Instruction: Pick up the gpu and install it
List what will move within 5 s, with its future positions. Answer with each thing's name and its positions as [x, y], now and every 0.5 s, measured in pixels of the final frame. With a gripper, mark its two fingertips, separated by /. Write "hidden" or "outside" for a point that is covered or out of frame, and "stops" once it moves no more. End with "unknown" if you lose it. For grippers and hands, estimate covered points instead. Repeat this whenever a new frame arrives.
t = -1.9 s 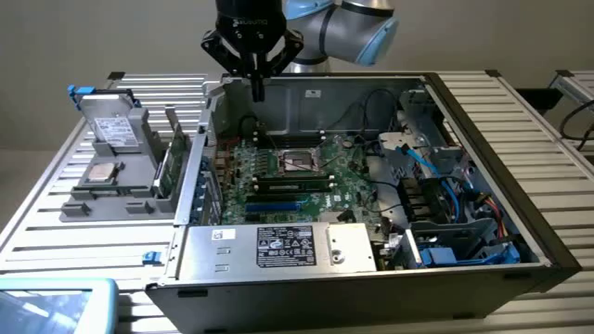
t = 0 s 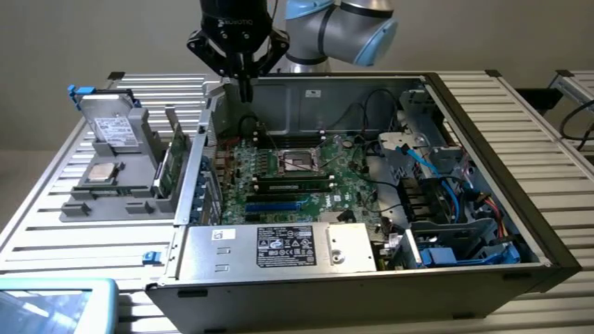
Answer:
gripper: [247, 97]/[246, 97] [232, 97]/[231, 97] [217, 98]/[216, 98] [202, 99]/[200, 99] [186, 100]/[185, 100] [171, 102]/[170, 102] [156, 104]/[155, 104] [141, 107]/[140, 107] [136, 109]/[135, 109] stops

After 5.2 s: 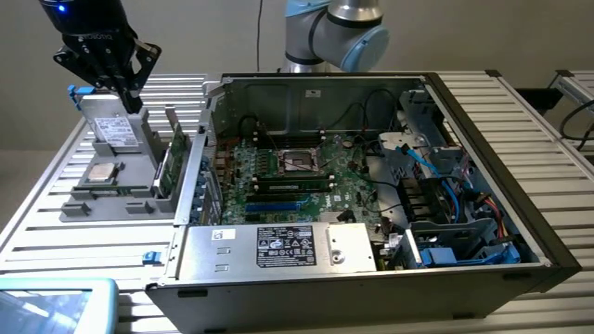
gripper: [136, 109]/[135, 109] [136, 109]/[135, 109] [136, 110]/[135, 110] [137, 111]/[135, 111] [138, 113]/[136, 113] [144, 113]/[132, 113] [150, 116]/[127, 117] [152, 121]/[130, 121] [155, 123]/[133, 123] [157, 126]/[135, 127] [159, 130]/[137, 131]

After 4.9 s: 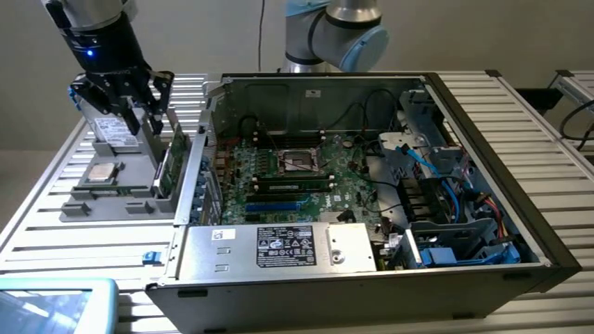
gripper: [158, 130]/[137, 130] [160, 133]/[139, 134] [162, 137]/[141, 138] [163, 140]/[143, 141] [165, 143]/[145, 143] [165, 143]/[145, 144] [166, 144]/[147, 144] [168, 147]/[148, 148] [169, 151]/[150, 152] [171, 154]/[152, 155] [172, 157]/[153, 157]

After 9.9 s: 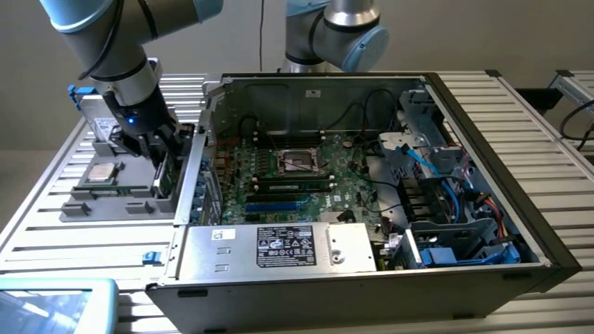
green graphics card: [171, 161] [170, 161] [170, 161] [169, 159] [166, 154] [163, 149] [160, 144] [156, 135] [153, 126] [150, 118] [152, 107]
gripper: [179, 165]/[161, 166] [175, 166]/[165, 166] [175, 166]/[165, 166] [174, 165]/[165, 166] [173, 162]/[163, 162] [170, 154]/[160, 154] [166, 145]/[156, 145] [163, 136]/[152, 136] [159, 126]/[148, 126] [156, 115]/[144, 115] [157, 103]/[145, 103]

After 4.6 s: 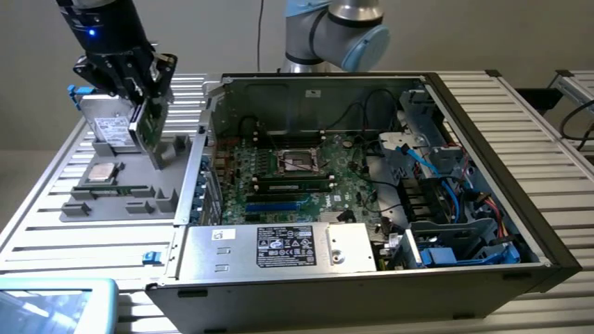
green graphics card: [149, 116] [153, 105] [156, 94] [160, 85] [166, 81] [178, 79] [192, 79] [208, 82] [224, 87] [241, 93] [256, 100]
gripper: [156, 112]/[144, 113] [158, 101]/[146, 101] [161, 89]/[149, 89] [166, 79]/[153, 79] [172, 74]/[158, 74] [187, 72]/[173, 72] [200, 73]/[187, 73] [216, 75]/[203, 74] [233, 80]/[220, 80] [249, 87]/[236, 86] [264, 93]/[251, 93]

